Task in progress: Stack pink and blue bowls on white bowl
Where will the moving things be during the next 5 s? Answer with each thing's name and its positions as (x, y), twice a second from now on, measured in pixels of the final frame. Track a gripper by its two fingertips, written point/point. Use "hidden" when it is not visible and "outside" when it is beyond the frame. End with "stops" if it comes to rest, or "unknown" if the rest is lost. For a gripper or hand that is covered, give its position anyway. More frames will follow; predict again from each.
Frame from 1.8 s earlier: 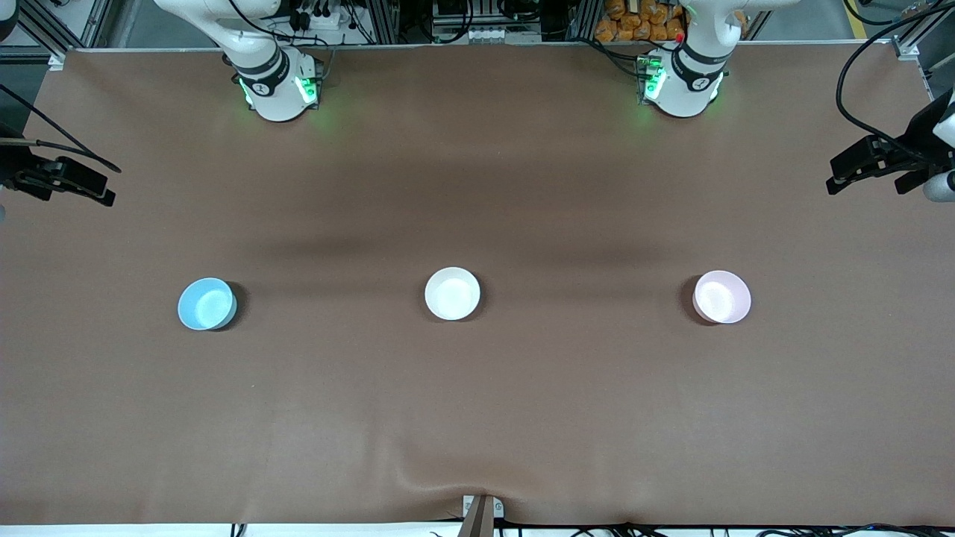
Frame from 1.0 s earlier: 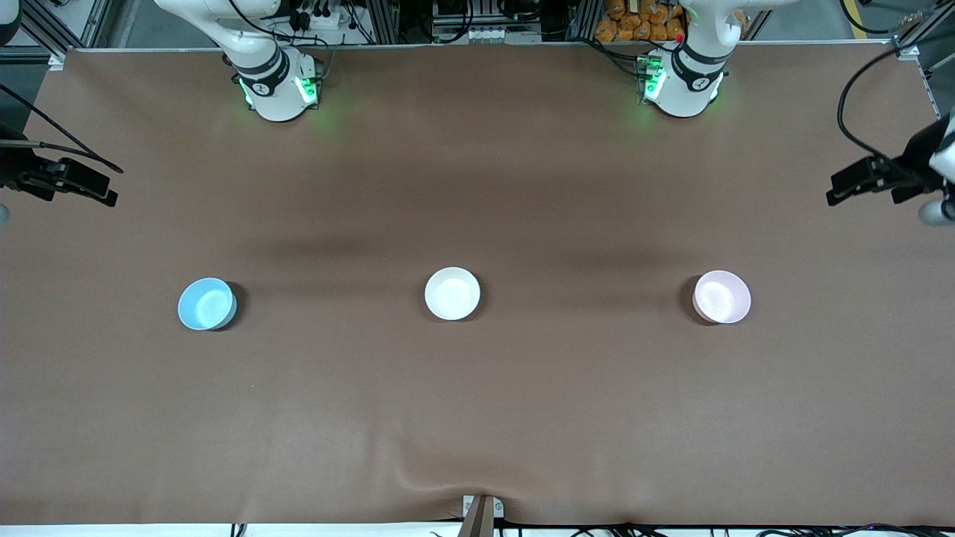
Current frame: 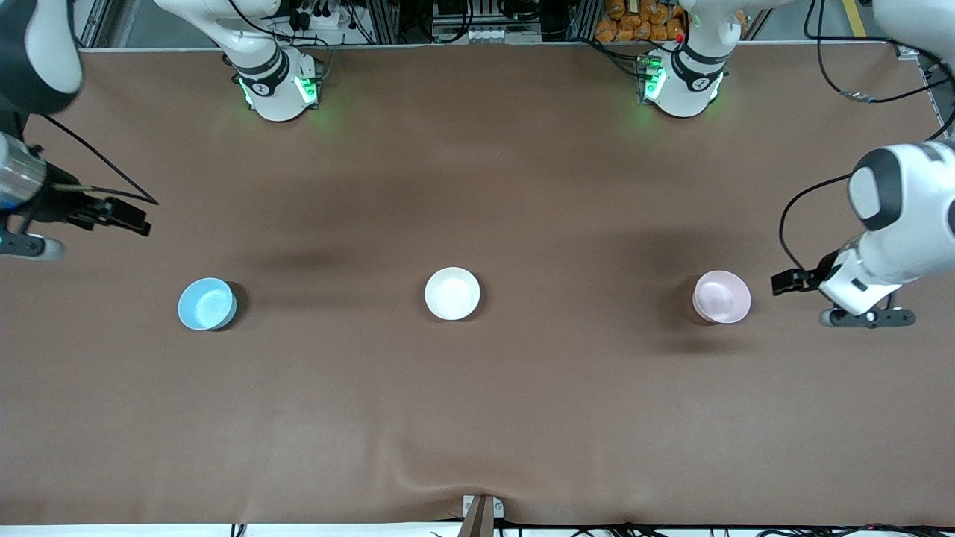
blue bowl: (207, 304) (207, 304) (207, 304) (207, 304) (207, 304) (209, 295) (210, 294) (218, 289) (281, 276) (334, 268) (339, 266)
pink bowl: (722, 297) (722, 297) (722, 297) (720, 297) (719, 299) (697, 310) (636, 312) (560, 302) (492, 293) (458, 295) (452, 294)
robot's left gripper: (777, 292)/(823, 291) (752, 309)/(785, 309) (730, 303)/(756, 304) (735, 301)/(752, 302) (745, 302)/(746, 302) (728, 314)/(729, 314) (667, 312)/(668, 312) (584, 297)/(585, 297) (515, 285)/(516, 285) (486, 290)/(487, 290) (474, 287)/(475, 287)
robot's right gripper: (96, 226)/(147, 231) (148, 254)/(192, 259) (169, 273)/(209, 277) (165, 283)/(203, 286) (169, 286)/(203, 290) (187, 290)/(191, 290) (185, 294)/(188, 294) (194, 288)/(196, 288) (257, 271)/(259, 271) (314, 259)/(316, 259) (324, 259)/(325, 259)

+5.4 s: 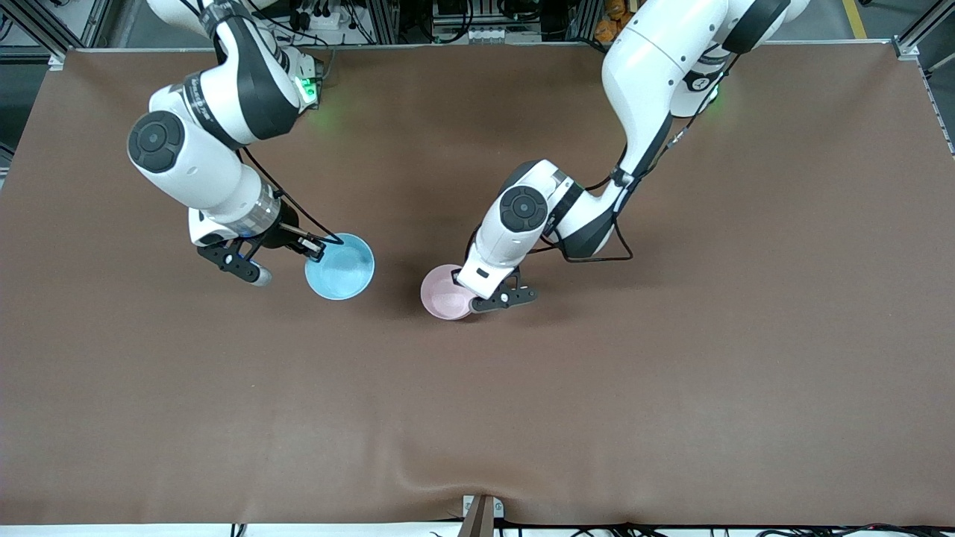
blue bowl: (339, 265) (363, 267) (397, 269) (432, 272) (448, 278) (450, 287) stops
robot's left gripper: (473, 286)/(475, 286) (474, 287)/(477, 286) (471, 307)/(502, 299) (545, 328)/(589, 318) (633, 346)/(680, 338) (711, 328)/(762, 326) (747, 235)/(806, 234) (775, 168)/(840, 165) (836, 189)/(903, 190) stops
robot's right gripper: (317, 256)/(319, 257) (339, 252)/(340, 253) (371, 258)/(372, 259) (418, 259)/(419, 260) (426, 270)/(427, 271) (428, 277)/(429, 278) (426, 278)/(433, 282) (386, 277)/(418, 294) (283, 278)/(321, 291) (188, 257)/(229, 264) (102, 226)/(155, 228)

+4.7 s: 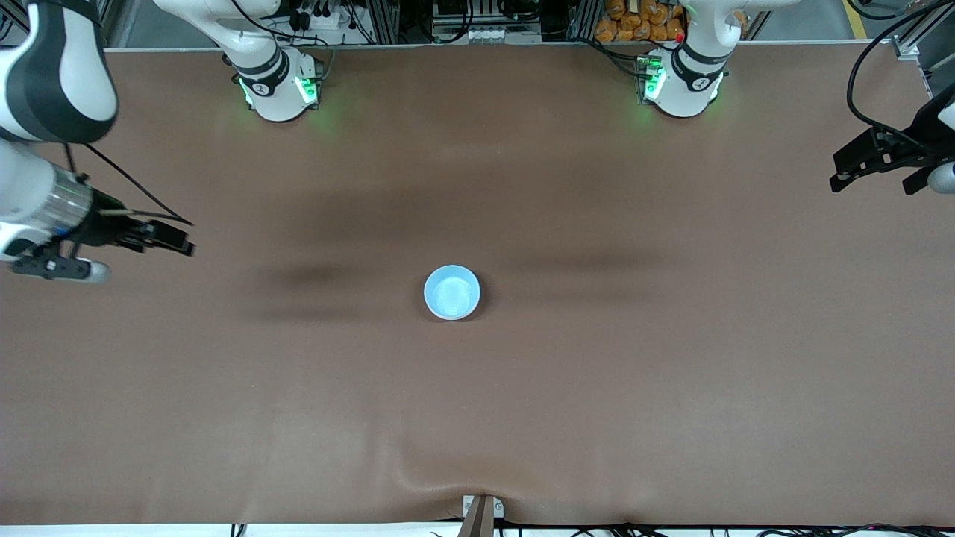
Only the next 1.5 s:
robot's right gripper: (147, 248)/(192, 251) (69, 209)/(127, 210) (36, 199)/(98, 200) (39, 197)/(101, 200)

